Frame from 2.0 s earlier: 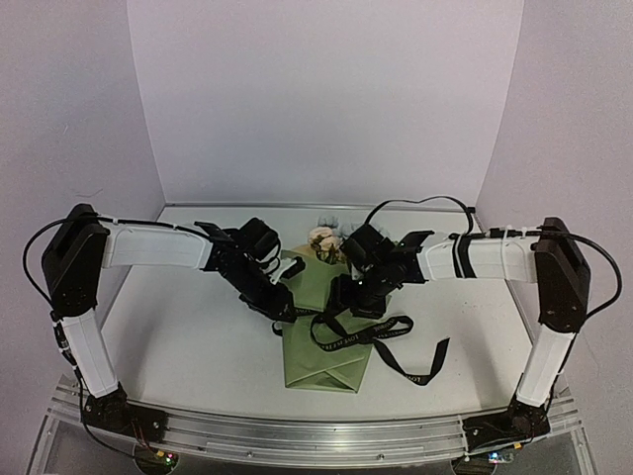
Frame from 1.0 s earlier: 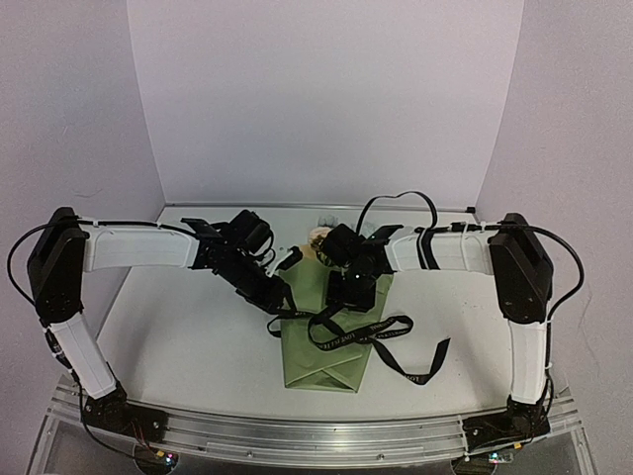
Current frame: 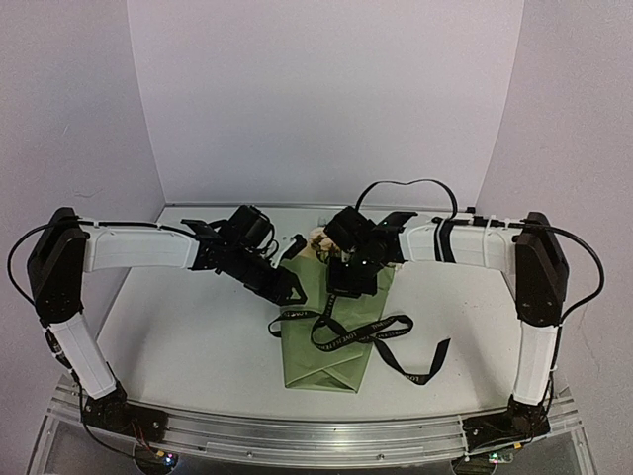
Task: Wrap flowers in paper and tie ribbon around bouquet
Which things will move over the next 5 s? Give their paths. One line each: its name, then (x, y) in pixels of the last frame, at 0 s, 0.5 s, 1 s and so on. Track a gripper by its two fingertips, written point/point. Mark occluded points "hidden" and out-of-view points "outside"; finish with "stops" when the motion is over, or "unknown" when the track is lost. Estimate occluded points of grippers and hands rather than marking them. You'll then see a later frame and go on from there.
black printed ribbon: (359, 333) (355, 331) (352, 329) (351, 327) (351, 326) (349, 320) (346, 313) (339, 317) (332, 323) (327, 323) (325, 324)
left gripper: (302, 304)/(307, 299) (310, 299)/(315, 293) (319, 294)/(324, 288) (313, 291)/(317, 285) (307, 283)/(311, 278) (301, 274)/(305, 269) (294, 267)/(297, 262) (246, 278)/(250, 273) (196, 293)/(201, 289) (171, 306)/(175, 301) (138, 324)/(141, 320)
right gripper: (328, 292)/(334, 295) (318, 275)/(323, 278) (308, 258)/(313, 262) (316, 257)/(331, 266) (350, 310)/(361, 321) (360, 336)/(367, 344) (369, 334)/(376, 341) (384, 327)/(390, 335) (398, 324)/(403, 332) (417, 325)/(422, 332) (450, 326)/(456, 332)

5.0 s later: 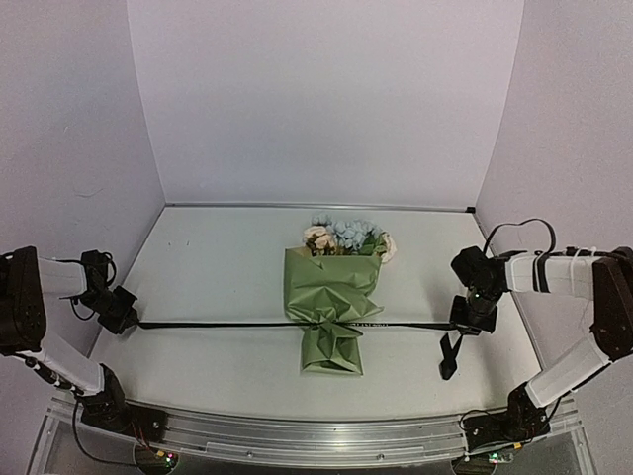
flower bouquet in green paper: (335, 287) (337, 290) (335, 291) (335, 291) (335, 291) (335, 291) (335, 291) (328, 290) (320, 290) (313, 289) (312, 289)
black printed ribbon: (324, 325) (328, 328) (325, 328) (325, 328) (325, 328) (325, 328) (325, 328) (319, 327) (311, 326) (305, 325) (305, 325)
left gripper: (136, 326)/(139, 322) (136, 324)/(141, 319) (135, 302)/(158, 274) (204, 334)/(226, 301) (255, 344)/(266, 313) (269, 329)/(272, 320) (262, 320)/(265, 315) (254, 321)/(257, 317) (245, 325)/(248, 321) (239, 327)/(242, 323) (261, 323)/(265, 319)
right gripper: (452, 326)/(458, 332) (463, 326)/(470, 332) (445, 326)/(467, 328) (398, 322)/(409, 331) (375, 321)/(388, 332) (373, 339)/(390, 352) (366, 342)/(384, 360) (371, 344)/(386, 363) (378, 346)/(390, 366) (382, 347)/(392, 367) (361, 334)/(369, 347)

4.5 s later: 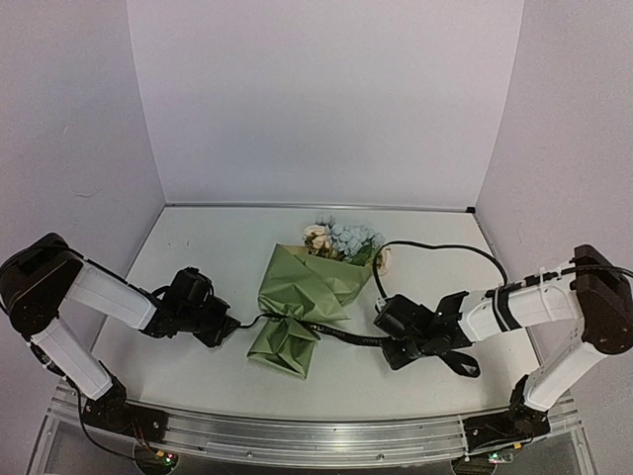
left gripper: (237, 328)/(240, 324) (259, 323)/(263, 319) (282, 319)/(286, 314) (299, 321)/(304, 316) (302, 340)/(307, 335) (305, 360)/(311, 355) (295, 302)/(301, 296) (236, 329)/(252, 307) (244, 328)/(253, 299) (250, 321)/(256, 300) (252, 317)/(255, 311)
right gripper: (384, 348)/(394, 368) (362, 335)/(371, 349) (340, 322)/(347, 329) (326, 309)/(332, 312) (332, 300)/(338, 303) (338, 292)/(345, 294) (345, 301)/(357, 308) (348, 323)/(365, 337) (345, 340)/(366, 356) (330, 342)/(350, 360) (327, 334)/(348, 352)

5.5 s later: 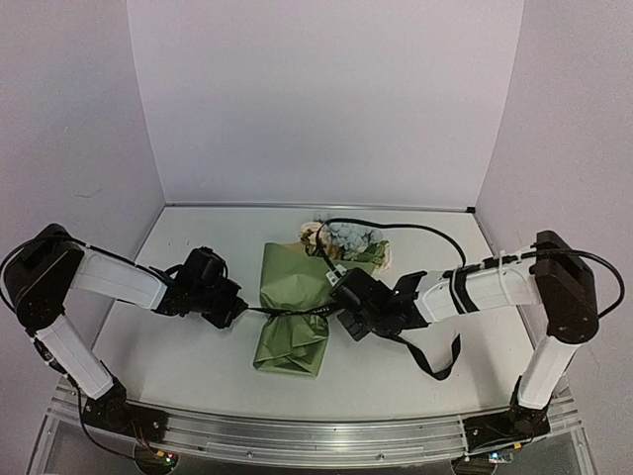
flower bouquet in green paper: (313, 289) (340, 286) (345, 287) (347, 288) (347, 288) (347, 288) (340, 287) (330, 287) stops
black printed ribbon: (310, 313) (327, 322) (334, 323) (337, 324) (337, 324) (337, 324) (335, 322) (336, 322) (348, 323) (354, 325) (355, 326)
left gripper: (244, 310)/(248, 306) (195, 322)/(199, 317) (187, 322)/(194, 312) (200, 304)/(220, 288) (272, 324)/(287, 317) (285, 349)/(292, 344) (262, 342)/(269, 334) (270, 321)/(276, 314) (317, 321)/(324, 315) (348, 328)/(355, 323) (357, 337)/(364, 333)
right gripper: (339, 318)/(356, 339) (414, 325)/(418, 341) (406, 326)/(413, 348) (387, 335)/(398, 357) (384, 336)/(396, 358) (396, 327)/(406, 351) (389, 337)/(401, 362) (378, 339)/(390, 361) (384, 334)/(395, 348) (394, 337)/(404, 347) (394, 348)/(403, 357)

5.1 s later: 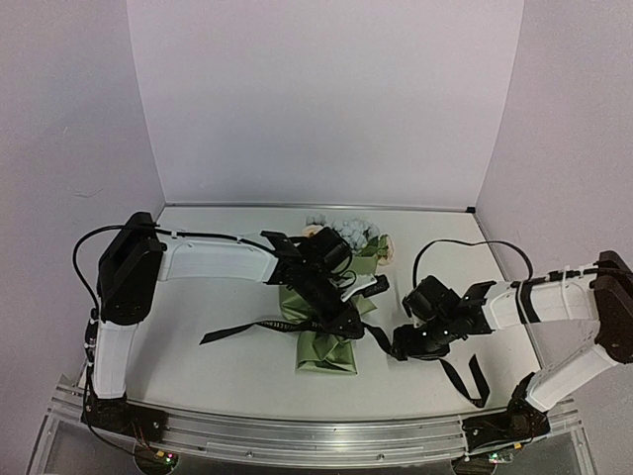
black printed ribbon: (355, 326) (355, 326) (342, 324) (340, 324) (340, 326) stops
left gripper: (357, 338)/(364, 334) (352, 337)/(359, 333) (356, 331)/(362, 326) (363, 330)/(368, 325) (365, 329)/(370, 324) (366, 330)/(371, 325) (366, 338)/(371, 333) (363, 335)/(368, 329) (360, 324)/(368, 316) (366, 327)/(372, 318) (360, 319)/(367, 310)
right gripper: (392, 351)/(401, 360) (397, 351)/(403, 357) (365, 300)/(370, 304) (359, 300)/(364, 304) (361, 300)/(366, 304) (367, 304)/(372, 308) (369, 298)/(374, 302) (367, 298)/(372, 302) (366, 299)/(371, 303) (363, 297)/(368, 301) (357, 294)/(362, 298)

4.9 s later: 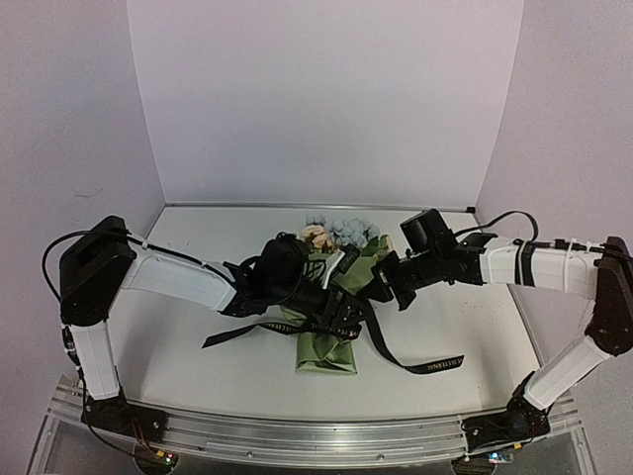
black printed ribbon: (340, 330) (338, 330) (333, 332) (325, 332) (324, 332) (323, 331) (318, 330) (313, 328) (317, 326) stops
left gripper: (360, 321)/(367, 311) (361, 314)/(369, 305) (348, 322)/(353, 316) (322, 324)/(327, 319) (313, 323)/(317, 317) (309, 321)/(314, 315) (309, 328)/(314, 323) (309, 337)/(314, 332) (316, 331)/(321, 327) (322, 326)/(327, 322) (326, 324)/(331, 320)
right gripper: (357, 294)/(362, 298) (355, 293)/(360, 297) (361, 293)/(375, 310) (366, 314)/(379, 325) (356, 325)/(364, 337) (356, 328)/(361, 336) (351, 309)/(356, 315) (344, 286)/(349, 291) (342, 280)/(347, 285) (340, 274)/(345, 279) (331, 271)/(336, 276)

